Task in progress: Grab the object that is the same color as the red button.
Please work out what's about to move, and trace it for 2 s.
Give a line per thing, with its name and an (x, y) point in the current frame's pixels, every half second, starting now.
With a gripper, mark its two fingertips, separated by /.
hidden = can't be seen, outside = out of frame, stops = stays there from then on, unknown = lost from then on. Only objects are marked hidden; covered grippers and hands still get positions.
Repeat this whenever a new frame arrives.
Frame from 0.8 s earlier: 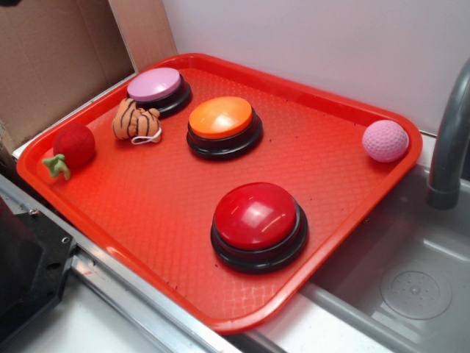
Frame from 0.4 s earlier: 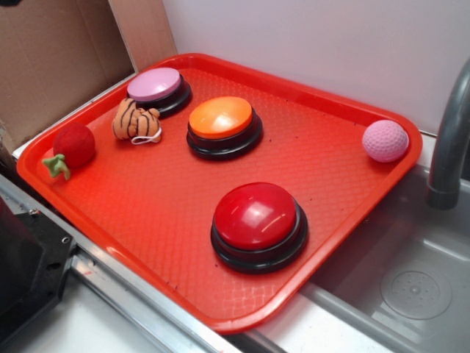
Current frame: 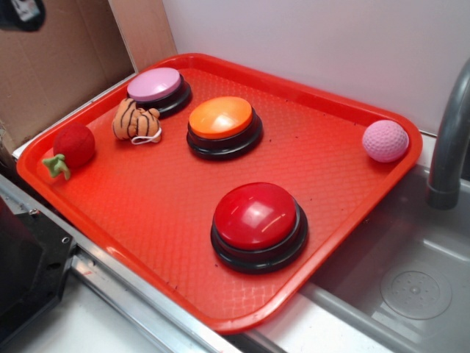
robot's right gripper: outside/(33, 26) (15, 90)/(71, 84) (50, 133)/(102, 125) (49, 147)/(100, 140) (56, 150)/(100, 144)

